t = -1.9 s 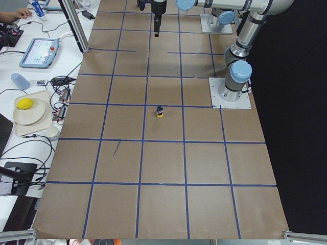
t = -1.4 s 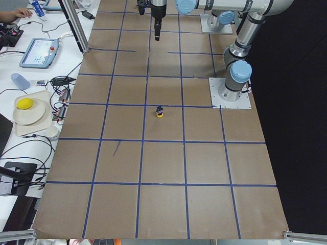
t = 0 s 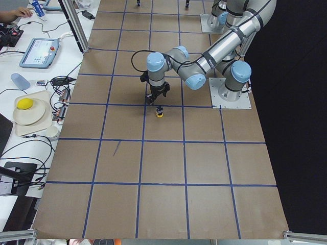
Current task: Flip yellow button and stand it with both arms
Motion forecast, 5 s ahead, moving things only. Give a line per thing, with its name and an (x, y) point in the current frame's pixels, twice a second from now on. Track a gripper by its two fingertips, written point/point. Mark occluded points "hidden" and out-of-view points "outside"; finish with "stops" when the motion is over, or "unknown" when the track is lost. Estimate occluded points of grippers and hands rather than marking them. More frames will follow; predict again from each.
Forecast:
robot's left gripper: (153, 105)/(164, 96) (154, 109)/(166, 101) (153, 113)/(165, 106) (156, 114)/(166, 108) (159, 114)/(165, 111) (160, 104)/(165, 101) (168, 77)/(172, 72) (171, 45)/(173, 39) (169, 20)/(171, 13) (166, 7)/(168, 0) (165, 1)/outside

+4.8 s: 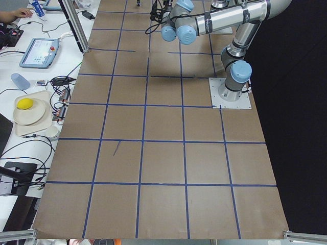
robot's left gripper: (165, 3)/outside outside outside outside outside outside (166, 1)/outside (168, 4)/outside (163, 23)/(166, 7) (161, 41)/(163, 25) (155, 55)/(158, 41)

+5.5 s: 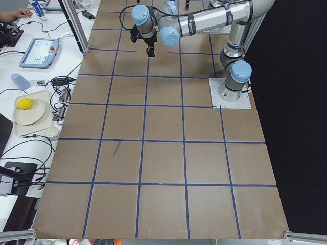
robot's left gripper: (152, 56)/(154, 43) (150, 48)/(152, 37) (151, 43)/(153, 33) (155, 43)/(157, 33) stops
robot's right gripper: outside (166, 0)/outside (163, 1)/(159, 1) (164, 2)/(160, 1) (164, 3)/(159, 2) outside outside outside outside outside outside

